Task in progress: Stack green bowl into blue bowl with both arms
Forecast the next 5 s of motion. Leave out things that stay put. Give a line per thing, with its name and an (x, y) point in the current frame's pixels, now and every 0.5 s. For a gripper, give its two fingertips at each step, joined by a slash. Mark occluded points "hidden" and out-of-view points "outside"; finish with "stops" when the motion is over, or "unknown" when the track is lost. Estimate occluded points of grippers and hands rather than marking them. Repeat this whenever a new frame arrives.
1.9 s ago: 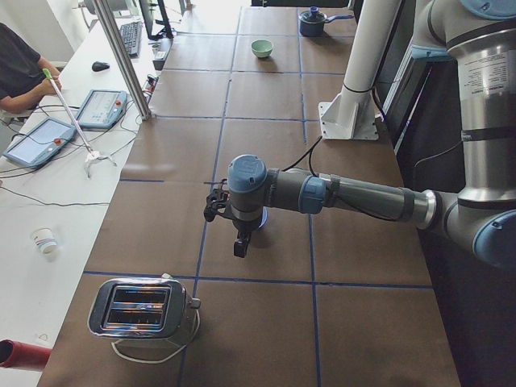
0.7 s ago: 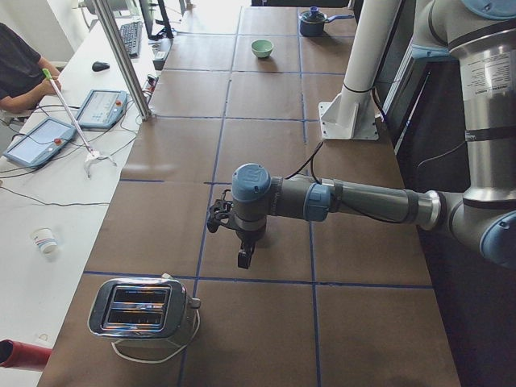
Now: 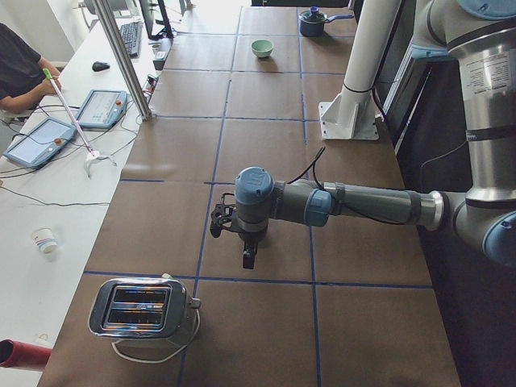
blue bowl: hidden hidden (250, 219) (246, 195) (242, 170) (238, 146) (242, 134) (246, 122) (249, 113) stops
robot's left gripper: (251, 265)/(255, 237) (251, 255)/(251, 230) (253, 242)/(252, 219) (250, 238)/(249, 223) (243, 213)/(243, 212) (248, 144)/(248, 143) (253, 118)/(253, 117) (253, 120)/(253, 119) (254, 121)/(253, 114) (255, 115)/(252, 99) (254, 115)/(251, 98)
robot's right gripper: (267, 2)/outside (267, 2)/outside (267, 2)/outside (267, 2)/outside (267, 3)/outside (267, 3)/outside (267, 3)/outside (266, 3)/outside (267, 4)/outside (262, 19)/(261, 13) (259, 34)/(260, 29)

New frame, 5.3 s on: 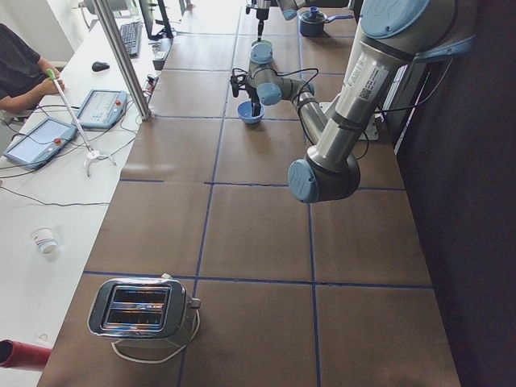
green bowl: (261, 48) (256, 56) (252, 63) (248, 72) (248, 87) (249, 103) (251, 106) stops
robot's left gripper: (254, 115)/(251, 99) (254, 115)/(251, 98) (254, 113)/(251, 96) (257, 119)/(254, 101) (259, 122)/(256, 104) (259, 122)/(256, 104) (259, 122)/(256, 104) (260, 123)/(256, 105) (260, 124)/(256, 106) (260, 131)/(256, 113) (259, 158)/(261, 140)
robot's right gripper: (261, 38)/(262, 34) (264, 44)/(264, 41) (260, 53)/(260, 53) (253, 74)/(253, 74) (256, 92)/(257, 92) (257, 99)/(257, 98) (257, 101)/(257, 101) (255, 103)/(259, 99) (255, 96)/(262, 91) (251, 72)/(259, 68) (249, 43)/(253, 38)

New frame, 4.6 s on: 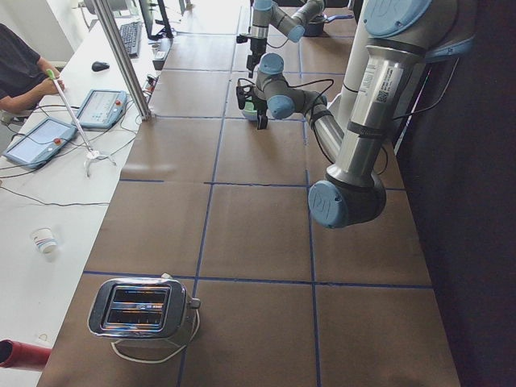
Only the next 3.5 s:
robot's left gripper: (260, 136)/(257, 118) (257, 166)/(260, 147) (246, 208)/(255, 187) (242, 253)/(253, 227) (244, 261)/(255, 235) stops
robot's right gripper: (248, 64)/(256, 60) (250, 36)/(253, 31) (261, 14)/(260, 8) (265, 8)/(263, 2) stops

